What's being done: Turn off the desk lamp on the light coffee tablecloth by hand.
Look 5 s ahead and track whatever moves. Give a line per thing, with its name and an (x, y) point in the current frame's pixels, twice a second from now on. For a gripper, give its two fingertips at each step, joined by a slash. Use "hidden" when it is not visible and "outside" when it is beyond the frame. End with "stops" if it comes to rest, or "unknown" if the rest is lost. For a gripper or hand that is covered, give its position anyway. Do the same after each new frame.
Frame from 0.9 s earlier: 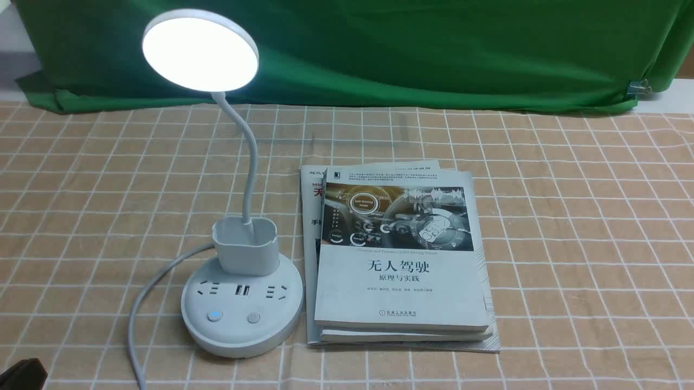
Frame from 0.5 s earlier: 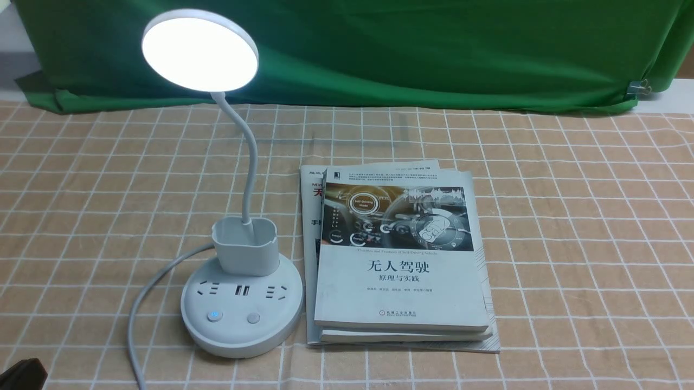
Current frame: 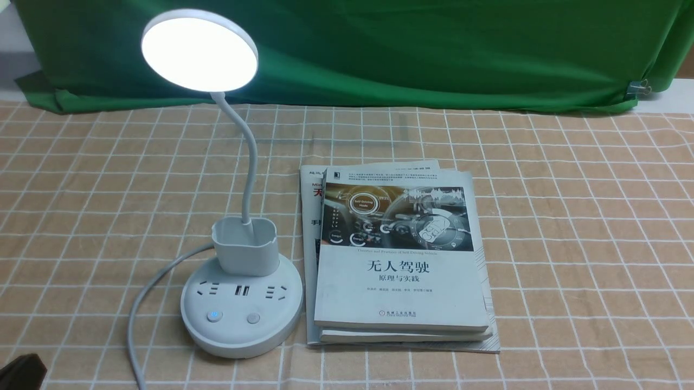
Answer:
robot's left gripper: (16, 371)/(17, 371) outside (21, 295)/(22, 294) (120, 340)/(123, 340) (249, 318)/(249, 318) (258, 324)/(258, 324) (262, 326)/(262, 326) (257, 315)/(257, 315) (257, 323)/(257, 323) (240, 309)/(241, 309) (166, 330)/(166, 330)

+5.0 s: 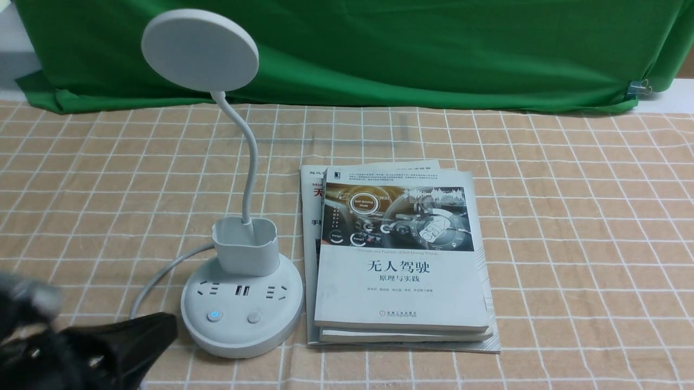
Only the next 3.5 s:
robot's left gripper: (166, 330)/(166, 330) (151, 363)/(151, 363) (146, 360)/(147, 360) outside (8, 374)/(9, 374) stops

